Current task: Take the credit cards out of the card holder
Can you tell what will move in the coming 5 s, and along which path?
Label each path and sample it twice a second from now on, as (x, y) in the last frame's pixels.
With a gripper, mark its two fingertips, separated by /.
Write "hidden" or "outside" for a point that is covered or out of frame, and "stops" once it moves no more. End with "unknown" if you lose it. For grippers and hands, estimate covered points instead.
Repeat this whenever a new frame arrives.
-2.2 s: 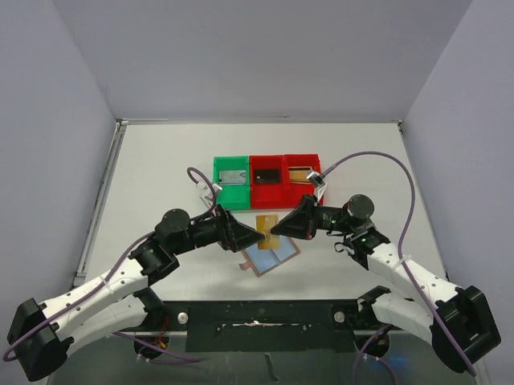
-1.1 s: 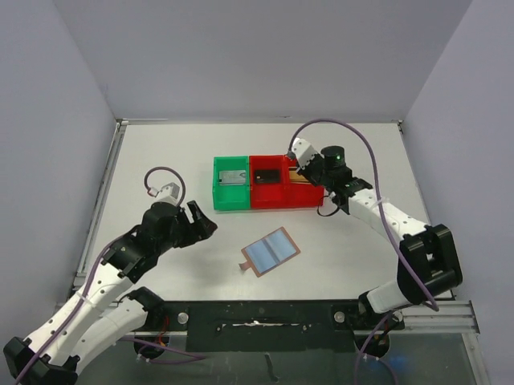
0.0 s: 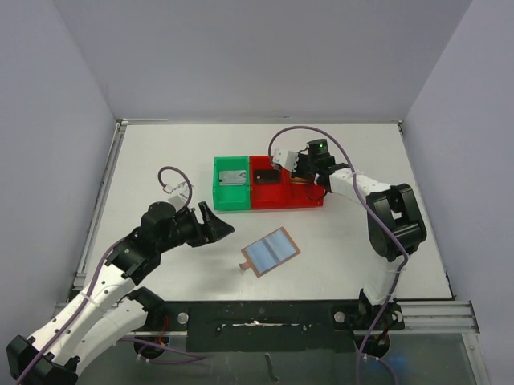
brown card holder with blue sleeves: (271, 252) (271, 252) (271, 252) (271, 252) (271, 252) (270, 252) (267, 252) (259, 254) (262, 257) stops
robot's left gripper: (219, 232)/(233, 228) (220, 232)/(234, 228) (225, 232)/(238, 228) (234, 234)/(246, 229) (247, 246)/(260, 239) (248, 250)/(261, 242) (251, 256)/(261, 251) (253, 260)/(259, 256) (245, 259)/(254, 254) (246, 262)/(256, 257) (246, 263)/(256, 259)
robot's right gripper: (302, 166)/(302, 166) (299, 172)/(300, 168) (301, 175)/(303, 166) (301, 161)/(309, 151) (290, 208)/(303, 207) (280, 240)/(291, 241) (280, 246)/(286, 246) (273, 250)/(275, 251) (279, 259)/(279, 259) stops

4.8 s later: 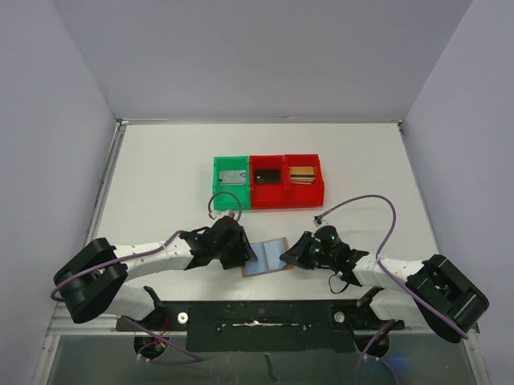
brown card holder with blue sleeves: (266, 257) (265, 257) (267, 257) (273, 257) (279, 257) (279, 257) (274, 258) (270, 258) stops
robot's left gripper: (246, 263)/(256, 259) (244, 263)/(255, 258) (248, 262)/(255, 260) (261, 261)/(263, 260) (263, 258)/(263, 258) (261, 258)/(261, 258) (257, 260)/(257, 260) (250, 257)/(254, 256) (245, 262)/(256, 260) (255, 262)/(266, 259) (245, 259)/(258, 257)
robot's right gripper: (280, 258)/(280, 258) (280, 258)/(280, 258) (278, 259)/(278, 259) (273, 259)/(273, 259) (276, 259)/(276, 259) (285, 256)/(285, 256) (287, 253)/(297, 260) (282, 246)/(287, 248) (277, 258)/(280, 259) stops

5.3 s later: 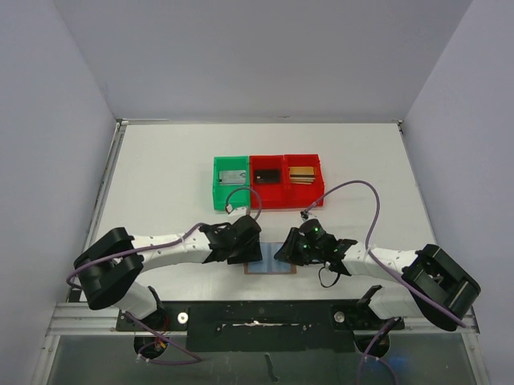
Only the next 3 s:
robot's left gripper: (247, 259)/(260, 257) (250, 260)/(260, 259) (254, 259)/(261, 258) (268, 256)/(272, 256) (263, 257)/(263, 257) (261, 258)/(262, 258) (235, 234)/(255, 230)
robot's right gripper: (275, 257)/(278, 259) (274, 257)/(276, 258) (274, 257)/(276, 258) (274, 257)/(276, 258) (274, 257)/(276, 258) (274, 256)/(277, 258) (304, 218)/(327, 228)

